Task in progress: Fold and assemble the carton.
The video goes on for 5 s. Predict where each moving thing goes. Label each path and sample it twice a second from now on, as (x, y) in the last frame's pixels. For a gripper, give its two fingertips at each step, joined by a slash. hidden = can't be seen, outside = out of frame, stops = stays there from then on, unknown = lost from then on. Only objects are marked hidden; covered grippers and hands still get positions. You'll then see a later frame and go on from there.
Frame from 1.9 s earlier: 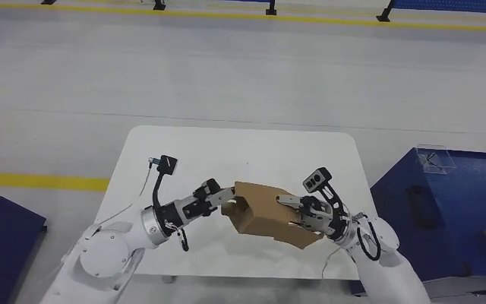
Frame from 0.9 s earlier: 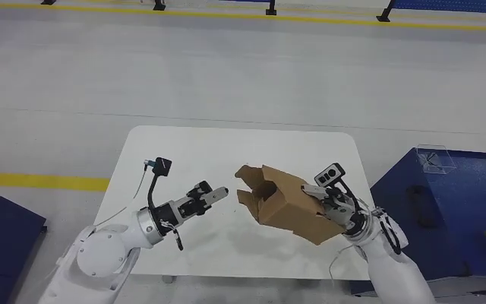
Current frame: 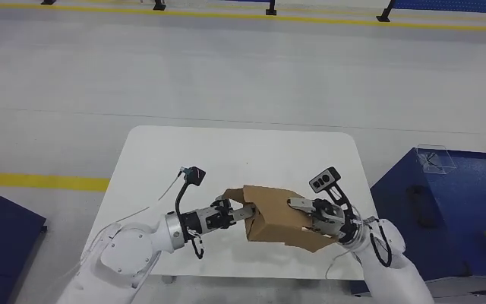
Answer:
brown cardboard carton: (279, 217) (281, 207) (275, 218) (276, 214) (275, 221) (275, 225) (275, 230) (285, 206) (295, 182) (291, 185) (287, 180)
robot's left gripper: (234, 203)/(255, 211) (217, 186)/(228, 187) (227, 195)/(250, 203) (220, 186)/(238, 195) (207, 187)/(226, 193) (232, 207)/(253, 223) (241, 207)/(265, 221) (213, 189)/(228, 195) stops
robot's right gripper: (287, 200)/(286, 201) (285, 198)/(284, 198) (278, 204)/(278, 205) (278, 195)/(278, 196) (276, 201)/(276, 202) (274, 208)/(274, 208) (270, 209)/(270, 209) (281, 189)/(281, 190) (289, 161)/(289, 161) (284, 174)/(284, 175) (283, 169)/(283, 169)

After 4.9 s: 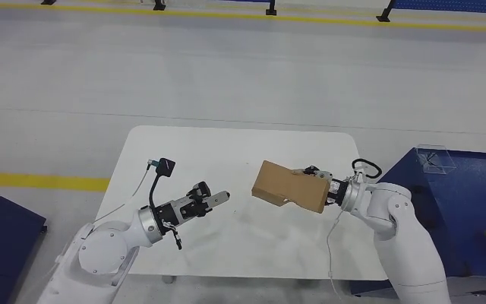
brown cardboard carton: (289, 187) (279, 153) (268, 212) (250, 211) stops
robot's left gripper: (213, 189)/(229, 195) (213, 189)/(229, 195) (213, 189)/(229, 195) (213, 189)/(229, 195) (213, 189)/(229, 195) (213, 189)/(229, 195) (214, 196)/(245, 202) (208, 206)/(249, 209) (210, 209)/(250, 213) (209, 209)/(249, 212) (216, 195)/(254, 200)
robot's right gripper: (283, 172)/(283, 172) (281, 154)/(281, 154) (282, 218)/(281, 218) (284, 215)/(268, 214) (311, 160)/(311, 160) (315, 149)/(305, 163) (331, 128)/(300, 170) (291, 151)/(298, 185) (263, 191)/(296, 197) (253, 208)/(287, 208) (252, 192)/(284, 197)

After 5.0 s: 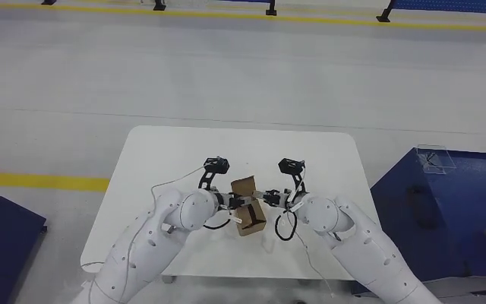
robot's left gripper: (216, 195)/(254, 200) (230, 190)/(251, 196) (247, 193)/(247, 193) (253, 187)/(253, 187) (245, 190)/(245, 190) (240, 189)/(268, 195) (252, 195)/(285, 209) (252, 199)/(285, 212) (253, 200)/(285, 213) (254, 203)/(286, 216) (254, 205)/(286, 217)
robot's right gripper: (252, 192)/(284, 197) (277, 168)/(299, 186) (278, 167)/(300, 186) (292, 157)/(312, 178) (291, 183)/(321, 193) (274, 200)/(307, 204) (265, 200)/(297, 204) (270, 194)/(297, 199) (266, 199)/(295, 203) (262, 204)/(292, 206) (262, 199)/(290, 203)

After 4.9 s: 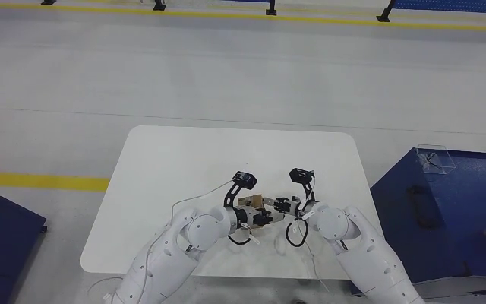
brown cardboard carton: (252, 211) (251, 211) (251, 211) (251, 211) (251, 211) (250, 211) (250, 208) (254, 206) (256, 205) (252, 203) (245, 199)
robot's left gripper: (254, 205)/(286, 217) (254, 203)/(287, 215) (245, 181)/(277, 198) (235, 178)/(261, 211) (238, 188)/(250, 231) (239, 186)/(251, 227) (245, 195)/(251, 218) (248, 192)/(254, 215) (251, 187)/(259, 195) (233, 188)/(249, 193) (246, 165)/(264, 196)
robot's right gripper: (262, 200)/(291, 204) (261, 202)/(290, 206) (266, 190)/(293, 199) (273, 189)/(300, 202) (266, 199)/(299, 205) (260, 197)/(294, 201) (257, 195)/(292, 198) (266, 180)/(298, 188) (292, 168)/(319, 181) (284, 171)/(312, 183) (277, 172)/(306, 185)

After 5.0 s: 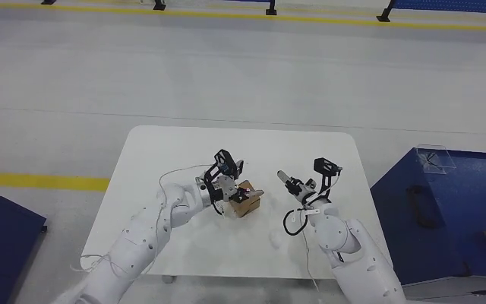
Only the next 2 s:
robot's left gripper: (246, 165)/(264, 196) (261, 190)/(261, 191) (263, 188)/(263, 188) (264, 190)/(264, 191) (260, 176)/(260, 176)

